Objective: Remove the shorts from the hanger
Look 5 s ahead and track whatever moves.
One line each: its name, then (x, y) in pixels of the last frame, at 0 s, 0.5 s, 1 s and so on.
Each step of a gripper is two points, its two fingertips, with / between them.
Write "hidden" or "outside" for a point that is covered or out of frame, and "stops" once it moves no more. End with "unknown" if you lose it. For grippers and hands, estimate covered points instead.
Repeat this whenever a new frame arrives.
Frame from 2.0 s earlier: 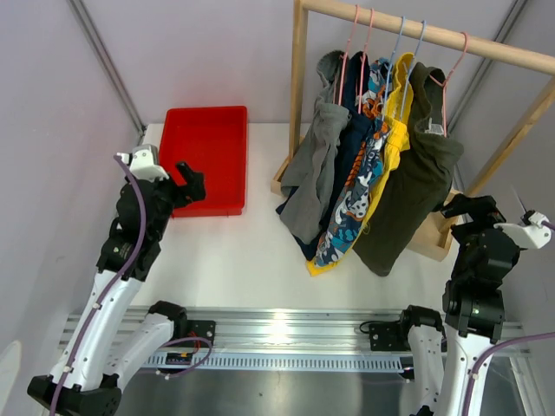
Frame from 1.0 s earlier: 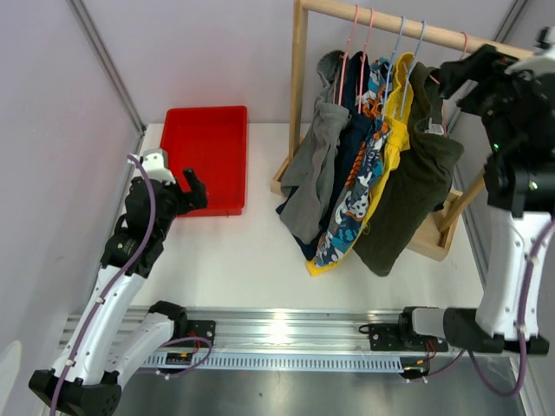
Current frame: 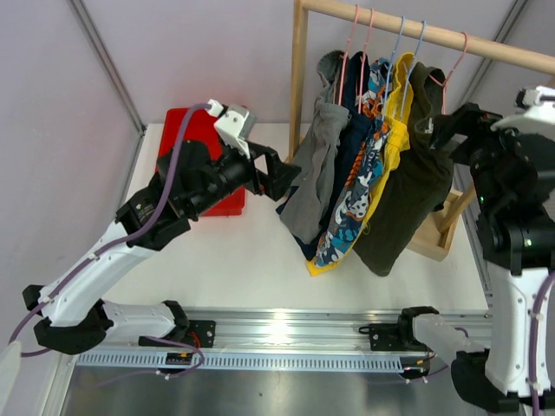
olive green shorts: (409, 173) (409, 173) (409, 173) (410, 174) (425, 177) (419, 193) (408, 207) (402, 218) (394, 248) (375, 277) (316, 305)
pink wire hanger: (445, 91) (445, 91) (445, 92) (450, 96) (474, 103) (466, 122) (455, 145) (449, 162) (447, 201) (473, 138) (494, 109)
robot's left gripper: (267, 148)/(299, 167) (233, 177)/(264, 194) (236, 188)/(266, 204) (290, 182)/(321, 207) (386, 201)/(413, 236) (409, 217)/(433, 250) (405, 247)/(405, 247) (386, 300)/(386, 300) (412, 217)/(412, 217) (338, 347)/(338, 347) (272, 286)/(272, 286)
robot's right gripper: (437, 116)/(477, 126) (420, 103)/(450, 111) (427, 109)/(437, 112) (439, 113)/(439, 113) (462, 117)/(462, 117) (453, 131)/(453, 131) (449, 135)/(450, 135) (442, 154)/(443, 155) (437, 196)/(437, 196) (464, 129)/(464, 129) (488, 108)/(488, 108)

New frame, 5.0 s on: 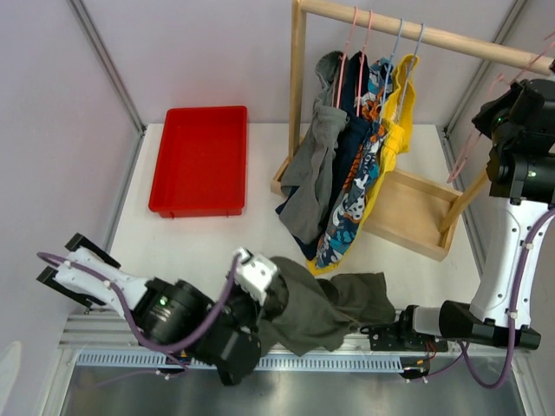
olive green shorts: (319, 308) (206, 213) (220, 152) (231, 135) (197, 114) (183, 121) (190, 141) (198, 161) stops
yellow shorts: (375, 166) (375, 166) (375, 166) (375, 166) (375, 166) (375, 166) (375, 166) (375, 166) (375, 165) (379, 160) (396, 156)
pink wire hanger: (494, 108) (484, 121) (496, 125) (481, 121) (484, 120) (488, 122) (495, 126) (502, 130) stops
blue wire hanger: (407, 78) (407, 78) (407, 78) (407, 78) (407, 78) (407, 78) (407, 78) (407, 78) (406, 78) (409, 77) (434, 80)
robot's left gripper: (272, 286)/(272, 286) (190, 164)/(190, 164) (186, 75)/(186, 75) (189, 62)/(189, 62) (143, 35)/(143, 35) (173, 80)/(173, 80) (175, 106)/(205, 97) (178, 155)/(210, 148) (174, 155)/(207, 148) (175, 155)/(208, 149) (247, 130)/(283, 143)
robot's right gripper: (488, 108)/(488, 108) (469, 124)/(469, 124) (436, 148)/(466, 169) (451, 159)/(485, 179) (454, 156)/(486, 177) (451, 156)/(483, 177) (435, 146)/(465, 159) (405, 97)/(431, 106) (392, 105)/(412, 113) (388, 101)/(388, 101) (419, 98)/(420, 98)

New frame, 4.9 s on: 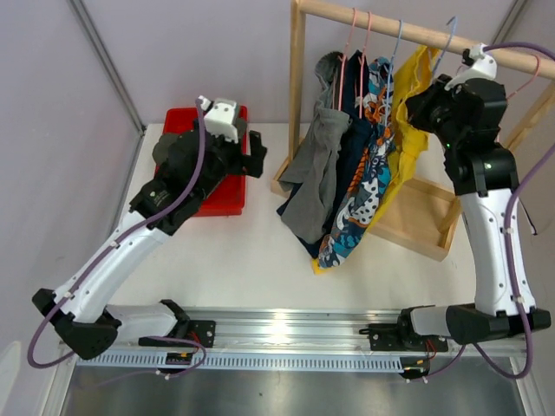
yellow shorts: (392, 156) (411, 158) (412, 170) (412, 177) (400, 197) (399, 207) (381, 234) (356, 246) (264, 269) (222, 231) (192, 168)
blue and orange patterned shorts: (362, 169) (366, 172) (366, 172) (366, 172) (366, 173) (366, 170) (364, 160) (359, 160) (349, 159) (349, 166) (350, 173)
navy shorts: (336, 160) (336, 160) (336, 160) (336, 160) (336, 160) (336, 160) (336, 160) (336, 157) (334, 135) (335, 140) (331, 154)
gray shorts: (316, 152) (316, 152) (316, 152) (316, 152) (316, 152) (316, 152) (316, 152) (316, 149) (315, 130) (314, 135) (313, 146)
pink wire hanger: (503, 126) (499, 126) (499, 126) (501, 126) (501, 126) (495, 126) (500, 126) (495, 130) (497, 129) (487, 120) (502, 121)
blue wire hanger: (429, 78) (452, 91) (449, 102) (453, 118) (442, 152) (450, 183) (458, 174) (451, 146) (479, 107) (465, 117) (472, 117)
blue wire hanger: (390, 75) (391, 75) (392, 75) (392, 75) (392, 75) (392, 75) (389, 75) (389, 75) (379, 76) (384, 71) (385, 75)
robot's left gripper: (230, 139)/(265, 148) (345, 164)/(371, 199) (400, 210)/(420, 244) (410, 226)/(410, 226) (386, 293)/(386, 293) (408, 244)/(408, 244) (381, 223)/(381, 223) (325, 262)/(325, 262) (223, 212)/(223, 212) (169, 149)/(169, 149) (157, 58)/(157, 58)
robot's right gripper: (411, 100)/(411, 100) (427, 110)/(428, 110) (425, 122)/(425, 123) (426, 132)/(427, 132) (421, 149)/(421, 149) (424, 173)/(424, 173) (426, 170)/(426, 171) (427, 141)/(427, 141) (458, 104)/(458, 104) (440, 119)/(440, 120) (420, 141)/(440, 162)

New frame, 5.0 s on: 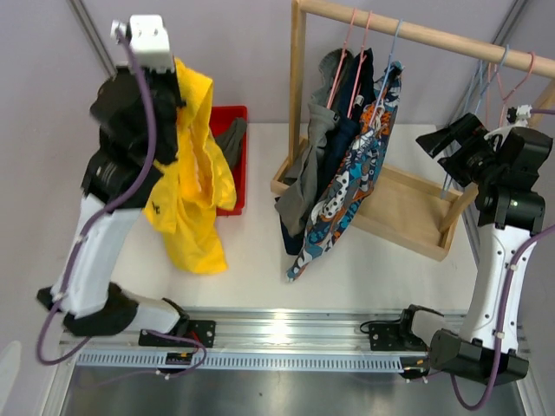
yellow shorts: (191, 169) (199, 160) (198, 170) (197, 175) stops
blue and orange patterned shorts: (350, 173) (350, 173) (350, 173) (351, 173) (352, 173) (353, 173) (360, 170) (360, 169) (375, 166) (384, 171) (387, 180)
pink wire hanger: (503, 121) (496, 121) (489, 121) (479, 121) (479, 119) (491, 121) (503, 121) (506, 121) (501, 121) stops
blue wire hanger: (473, 117) (470, 120) (457, 106) (453, 106) (466, 115) (483, 121) (499, 123) (503, 125) (497, 124) stops
blue wire hanger: (385, 75) (385, 75) (385, 75) (385, 75) (385, 75) (385, 75) (390, 71) (385, 68) (412, 78) (422, 94) (422, 106)
robot's left gripper: (156, 64)/(156, 64) (173, 67)/(189, 66) (172, 114)/(204, 108) (166, 140)/(198, 132) (170, 144)/(202, 138) (170, 145)/(202, 139) (170, 145)/(202, 138) (170, 145)/(202, 138) (256, 137)/(289, 153) (368, 208)/(385, 244) (393, 217)/(409, 248)
robot's right gripper: (420, 139)/(441, 160) (415, 158)/(438, 173) (414, 128)/(433, 141) (392, 94)/(413, 112) (410, 147)/(440, 156) (392, 103)/(413, 114) (366, 84)/(386, 95) (373, 84)/(373, 84) (392, 83)/(393, 83) (407, 110)/(407, 110) (406, 121)/(406, 121)

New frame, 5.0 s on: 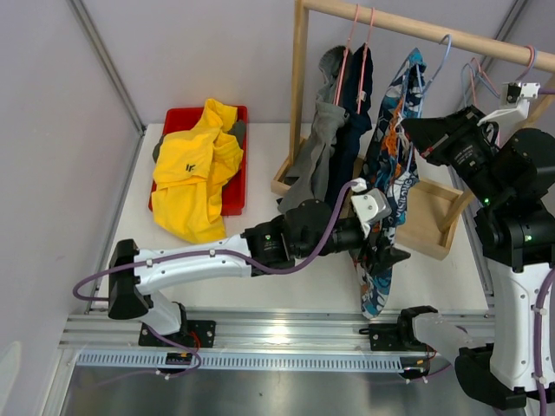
blue and orange patterned shorts: (388, 180) (378, 184) (368, 194) (366, 223) (348, 247) (285, 241) (247, 202) (211, 162) (221, 171) (222, 177) (221, 178)
navy shorts: (336, 156) (336, 156) (336, 156) (336, 156) (335, 154) (338, 145) (336, 140) (332, 152) (330, 157) stops
gray shorts: (315, 146) (315, 146) (315, 146) (315, 146) (315, 144) (316, 136) (314, 131) (311, 142) (310, 147) stops
blue wire hanger: (422, 106) (412, 122) (411, 149) (418, 200) (430, 150) (446, 97) (436, 114) (425, 113) (436, 119) (423, 114) (424, 113)
pink wire hanger: (364, 62) (364, 62) (364, 62) (364, 62) (363, 61) (363, 62) (356, 70) stops
pink wire hanger: (345, 55) (345, 55) (345, 55) (345, 55) (344, 55) (344, 56) (337, 64) stops
robot's left gripper: (392, 218)/(409, 253) (389, 241)/(389, 241) (366, 286)/(366, 286) (372, 142)/(372, 142) (332, 265)/(332, 265) (230, 208)/(230, 208) (182, 115)/(182, 115) (165, 36)/(165, 36) (181, 92)/(211, 86) (152, 128)/(187, 118) (162, 164)/(195, 156)
robot's right gripper: (406, 120)/(406, 120) (403, 121)/(403, 121) (400, 130)/(400, 130) (411, 199)/(411, 200) (418, 134)/(418, 134) (438, 89)/(438, 89) (429, 118)/(429, 118) (408, 152)/(430, 169) (422, 162)/(448, 176) (401, 89)/(418, 99) (350, 83)/(368, 92)

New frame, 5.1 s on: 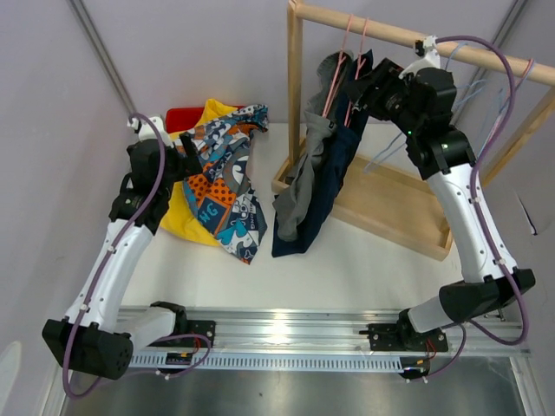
navy shorts: (330, 158) (330, 158) (357, 152) (363, 165) (352, 165) (361, 170) (344, 217) (338, 225) (285, 240) (217, 211) (195, 169)
gray shorts: (310, 147) (310, 147) (326, 149) (330, 154) (327, 154) (330, 149) (331, 146) (326, 145) (324, 140) (314, 140) (324, 140)
blue wire hanger: (425, 113) (429, 111) (429, 111) (438, 117) (436, 117) (438, 117) (436, 117) (436, 117) (437, 120) (436, 121) (442, 106)
pink wire hanger: (356, 73) (358, 73) (396, 66) (392, 80) (382, 93) (395, 110) (399, 192) (429, 157) (427, 93) (418, 120) (416, 104)
robot's left gripper: (161, 162)/(194, 155) (160, 160)/(193, 153) (210, 125)/(247, 133) (336, 188)/(355, 219) (361, 201)/(361, 201) (339, 271)/(339, 271) (352, 195)/(352, 195) (327, 265)/(327, 265) (232, 228)/(232, 228) (163, 123)/(163, 123) (183, 54)/(186, 54)
robot's right gripper: (346, 86)/(362, 94) (338, 100)/(338, 100) (374, 90)/(374, 90) (359, 107)/(359, 107) (354, 117)/(355, 117) (371, 107)/(371, 107) (373, 206)/(373, 206) (389, 150)/(389, 150) (395, 91)/(395, 91) (389, 134)/(389, 134) (376, 168)/(390, 179)

